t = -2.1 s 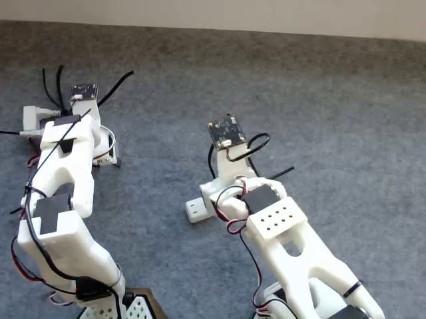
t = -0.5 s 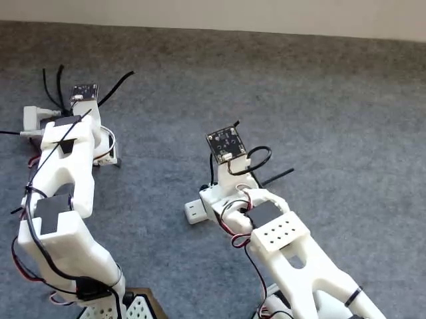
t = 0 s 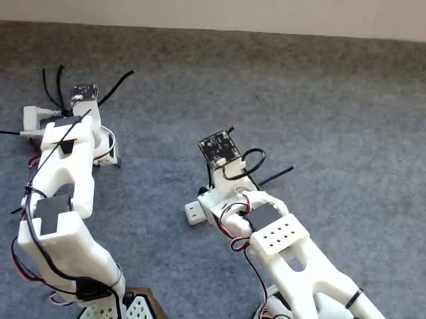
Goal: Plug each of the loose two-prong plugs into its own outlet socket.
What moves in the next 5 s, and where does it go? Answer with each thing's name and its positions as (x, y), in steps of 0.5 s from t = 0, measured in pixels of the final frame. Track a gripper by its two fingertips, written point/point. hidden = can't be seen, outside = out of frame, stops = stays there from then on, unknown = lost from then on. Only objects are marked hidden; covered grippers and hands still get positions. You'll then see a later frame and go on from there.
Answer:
white outlet socket with black cord: (201, 210) (201, 211) (202, 216) (196, 200) stops
left gripper: (77, 136)/(99, 148) (77, 136)/(99, 148) (77, 136)/(99, 148) (77, 136)/(99, 148) (77, 136)/(99, 148) (81, 135)/(104, 149) (81, 137)/(108, 151) stops
right gripper: (206, 203)/(217, 198) (207, 204)/(217, 197) (207, 225)/(216, 215) (206, 219)/(218, 208) (206, 214)/(218, 203) (217, 225)/(229, 213) (225, 237)/(237, 224) (248, 217)/(262, 205) (269, 216)/(285, 203) (250, 221)/(264, 210) (236, 233)/(251, 215)

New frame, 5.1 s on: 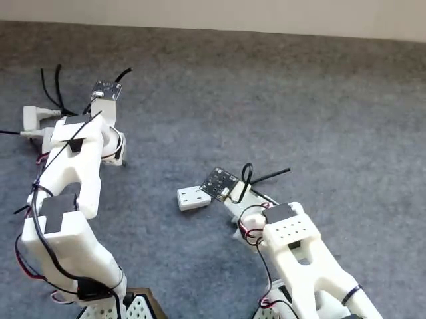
white two-prong plug with black cord: hidden hidden hidden hidden (181, 200) (180, 206) hidden hidden hidden (200, 183) (199, 187)
left gripper: (81, 138)/(109, 150) (81, 138)/(109, 150) (90, 140)/(128, 153) (99, 142)/(147, 156) (111, 149)/(164, 166) (132, 173)/(175, 198) (138, 180)/(184, 201) (125, 179)/(170, 194) (72, 162)/(118, 154) (51, 171)/(89, 150) (51, 171)/(89, 150)
right gripper: (234, 236)/(250, 215) (233, 237)/(243, 225) (214, 227)/(224, 215) (196, 216)/(204, 205) (181, 209)/(189, 199) (181, 215)/(188, 205) (186, 213)/(195, 203) (191, 201)/(201, 192) (198, 194)/(208, 188) (196, 184)/(207, 180) (194, 185)/(205, 182)

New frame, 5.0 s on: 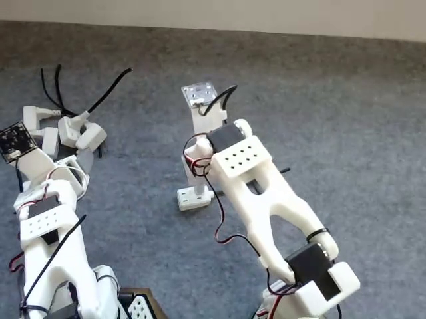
white outlet socket with black cord: (194, 197) (194, 197) (195, 199) (193, 199) (194, 200) (199, 205) (202, 212) (196, 197) (178, 158) (82, 153) (70, 175)
white two-prong plug with black cord: (199, 187) (198, 189) (201, 193) (197, 192) (200, 194) (210, 208) (215, 223) (208, 209) (192, 173) (99, 156) (88, 177)
left gripper: (51, 171)/(89, 150) (51, 171)/(89, 150) (51, 171)/(89, 150) (52, 171)/(90, 149) (56, 169)/(95, 149) (83, 165)/(123, 158) (146, 188)/(177, 183) (186, 210)/(203, 186) (169, 170)/(186, 151) (78, 167)/(90, 142) (37, 139)/(67, 127)
right gripper: (194, 185)/(205, 182) (192, 187)/(204, 183) (198, 194)/(208, 189) (191, 195)/(203, 189) (189, 192)/(204, 184) (221, 173)/(244, 163) (277, 182)/(300, 177) (294, 226)/(312, 225) (296, 219)/(313, 218) stops

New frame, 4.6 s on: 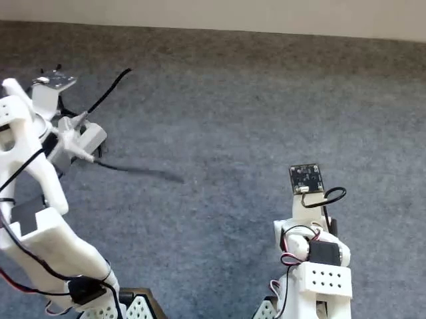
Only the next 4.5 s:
white outlet socket with black cord: (63, 152) (72, 181) stops
white two-prong plug with black cord: (81, 152) (89, 183) stops
left gripper: (60, 166)/(71, 140) (32, 132)/(66, 123) (55, 130)/(94, 131) (100, 182)/(118, 184) (115, 204)/(124, 206) (107, 214)/(115, 215) stops
right gripper: (294, 219)/(310, 217) (294, 219)/(310, 217) (295, 214)/(312, 212) (294, 209)/(310, 208) (294, 205)/(308, 204) (292, 217)/(305, 215) stops

